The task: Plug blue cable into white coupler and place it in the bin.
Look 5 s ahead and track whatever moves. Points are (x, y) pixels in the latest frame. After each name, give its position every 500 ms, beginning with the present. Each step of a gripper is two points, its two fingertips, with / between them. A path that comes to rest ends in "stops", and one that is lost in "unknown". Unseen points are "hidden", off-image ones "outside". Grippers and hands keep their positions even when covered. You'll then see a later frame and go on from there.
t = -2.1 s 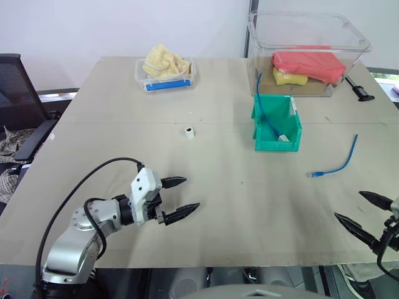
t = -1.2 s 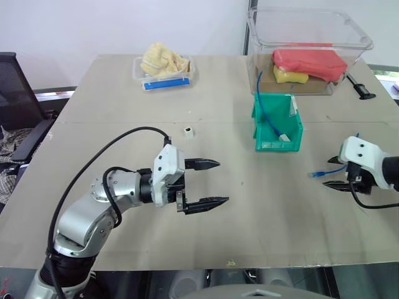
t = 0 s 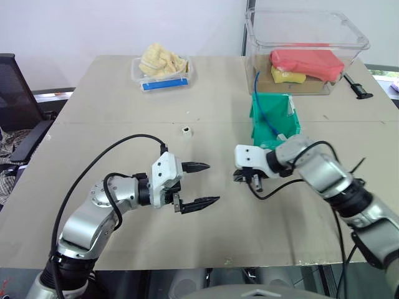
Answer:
blue ethernet cable: hidden hidden (271, 170) (271, 171) (279, 156) (300, 138) (301, 140) (305, 141) (326, 149) (333, 151) (339, 147)
white coupler: (189, 133) (189, 133) (189, 133) (189, 133) (189, 133) (189, 133) hidden hidden (190, 133) (191, 133) (198, 137)
left gripper: (210, 166)/(220, 197) (217, 164)/(226, 192) (229, 164)/(234, 186) (237, 175)/(239, 179) (248, 157)/(249, 162) (254, 142)/(255, 149) (247, 140)/(251, 153) (238, 136)/(245, 156) (206, 132)/(214, 145) (199, 132)/(206, 141) (200, 136)/(205, 141)
right gripper: (233, 174)/(234, 179) (261, 175)/(252, 191) (294, 178)/(276, 205) (302, 189)/(283, 214) (273, 178)/(258, 186) (257, 143)/(253, 145) (259, 145)/(256, 147) (261, 149)/(259, 151) (278, 156)/(275, 158) (282, 156)/(279, 158) (283, 155)/(280, 158)

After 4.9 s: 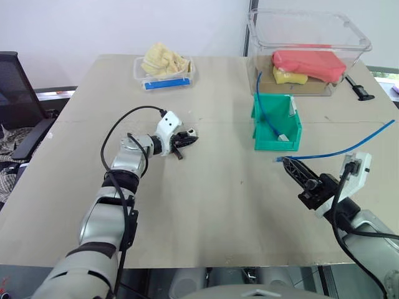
blue ethernet cable: (339, 153) (320, 129) (275, 114) (248, 115) (238, 120) (229, 123) (221, 126) (216, 115) (224, 80) (248, 82) (254, 98)
white coupler: (191, 133) (216, 150) (231, 167) (236, 173) (236, 173) (237, 173) (237, 174) (239, 162) (255, 122) (278, 114) (276, 125)
left gripper: (193, 132)/(199, 138) (219, 150)/(223, 155) (233, 166)/(236, 172) (239, 172)/(241, 179) (239, 172)/(241, 179) (239, 172)/(241, 179) (239, 172)/(241, 179) (242, 161)/(244, 168) (260, 123)/(262, 127) (284, 107)/(289, 110) (248, 113)/(260, 121)
right gripper: (285, 156)/(282, 159) (271, 154)/(268, 157) (253, 155)/(251, 160) (241, 161)/(239, 166) (237, 165)/(236, 169) (237, 165)/(236, 169) (237, 165)/(236, 169) (250, 154)/(242, 168) (312, 148)/(283, 169) (339, 156)/(303, 168) (337, 155)/(304, 171)

